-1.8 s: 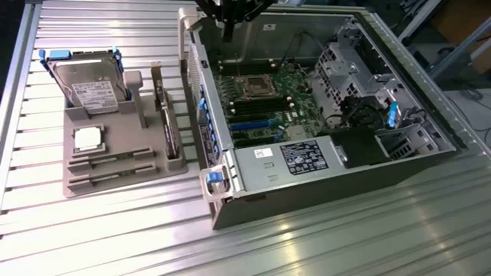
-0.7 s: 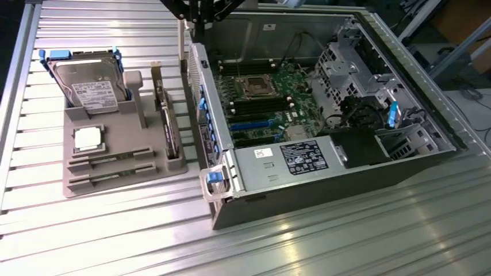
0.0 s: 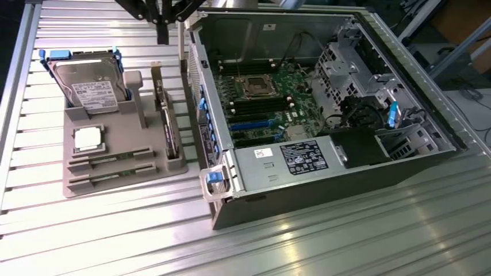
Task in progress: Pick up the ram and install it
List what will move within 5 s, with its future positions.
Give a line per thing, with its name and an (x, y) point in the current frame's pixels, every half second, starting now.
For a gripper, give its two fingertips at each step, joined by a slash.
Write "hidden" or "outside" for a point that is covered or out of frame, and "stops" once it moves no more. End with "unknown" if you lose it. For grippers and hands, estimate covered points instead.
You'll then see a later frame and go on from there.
gripper: (161, 34)/(161, 34) (142, 35)/(142, 35) (119, 36)/(119, 36) (113, 39)/(113, 39) (114, 63)/(114, 63) (115, 100)/(115, 100) (116, 105)/(116, 105) (115, 105)/(115, 105) (114, 105)/(114, 105) stops

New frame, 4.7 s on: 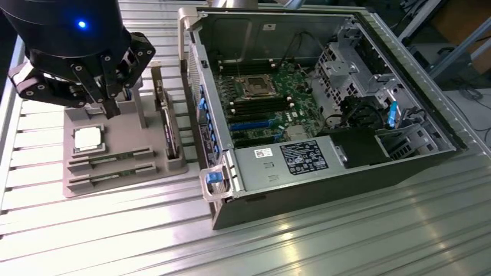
gripper: (112, 106)/(112, 107) (111, 108)/(111, 108) (110, 111)/(110, 111) (109, 113)/(109, 113) (108, 115)/(108, 115) (107, 116)/(107, 116) (108, 109)/(106, 123) (108, 110)/(106, 127) (109, 115)/(109, 132) (109, 117)/(111, 133) (110, 123)/(112, 138)

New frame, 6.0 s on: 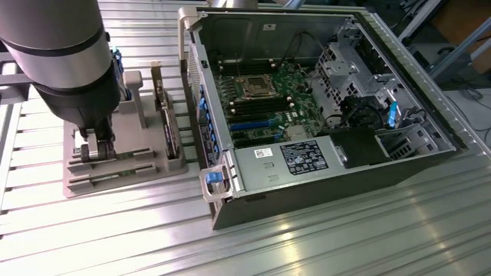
gripper: (105, 136)/(106, 152) (111, 150)/(112, 165) (115, 152)/(116, 167) (116, 153)/(117, 167) (112, 158)/(113, 172) (111, 160)/(113, 174) (112, 166)/(112, 167) stops

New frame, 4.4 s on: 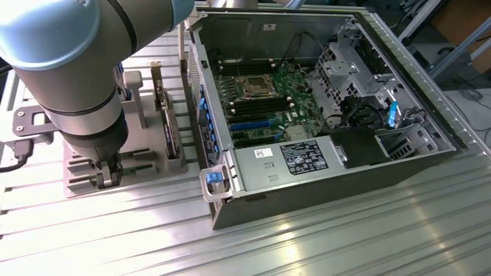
green RAM stick: (111, 174) (111, 173) (109, 169) (106, 165) (103, 160) (97, 153) (93, 147) (85, 135) (75, 120) (87, 116) (98, 111)
gripper: (112, 166)/(112, 167) (111, 164)/(111, 165) (109, 161)/(110, 162) (107, 157)/(107, 158) (104, 151)/(104, 152) (99, 143)/(99, 144) (96, 137)/(96, 138) (89, 124)/(89, 126) (81, 109)/(81, 110) (75, 99)/(75, 100) (83, 98)/(83, 99)

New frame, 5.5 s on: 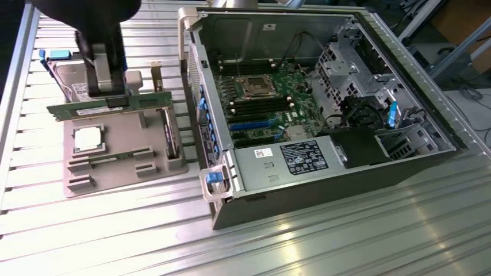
green RAM stick: (110, 107) (144, 104) (178, 101) (211, 97) (239, 94) (267, 91) (295, 88) (324, 84) (318, 66) (313, 47) (309, 46)
gripper: (120, 95)/(120, 97) (157, 93)/(157, 94) (193, 90)/(193, 91) (240, 87)/(241, 88) (267, 85)/(268, 86) (289, 83)/(289, 84) (319, 81)/(319, 82) (334, 71)/(335, 72) (331, 52)/(331, 53) (321, 33)/(321, 34) (318, 28)/(318, 29)

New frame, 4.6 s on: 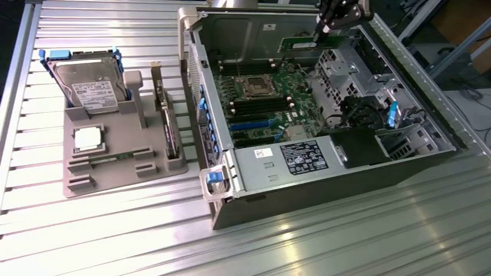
green RAM stick: (311, 44) (309, 47) (306, 50) (303, 53) (300, 57) (293, 64) (287, 70) (281, 77) (277, 83) (273, 88) (270, 92)
gripper: (320, 32)/(320, 32) (318, 28)/(318, 29) (318, 28)/(318, 29) (314, 34)/(314, 35) (307, 46)/(308, 46) (297, 56)/(297, 56) (291, 63)/(292, 63) (287, 68)/(288, 69) (283, 74)/(283, 75) (279, 78)/(279, 79) (276, 83)/(276, 84)

